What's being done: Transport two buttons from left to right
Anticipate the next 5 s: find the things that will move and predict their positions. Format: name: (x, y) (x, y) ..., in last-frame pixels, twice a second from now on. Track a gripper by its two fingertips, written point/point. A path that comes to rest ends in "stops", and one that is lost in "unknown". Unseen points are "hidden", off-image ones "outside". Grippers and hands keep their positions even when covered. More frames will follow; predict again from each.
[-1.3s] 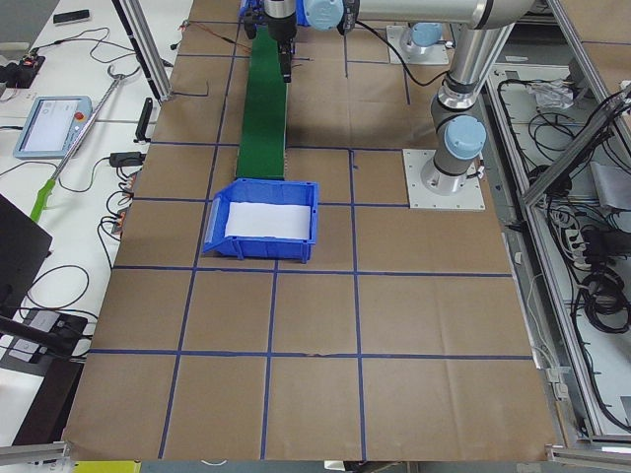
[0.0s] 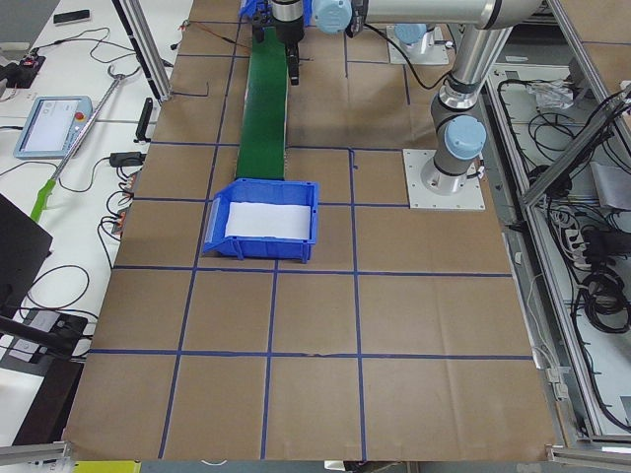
robot's right gripper: outside (273, 1)/outside (272, 1)/outside outside outside outside outside outside stops

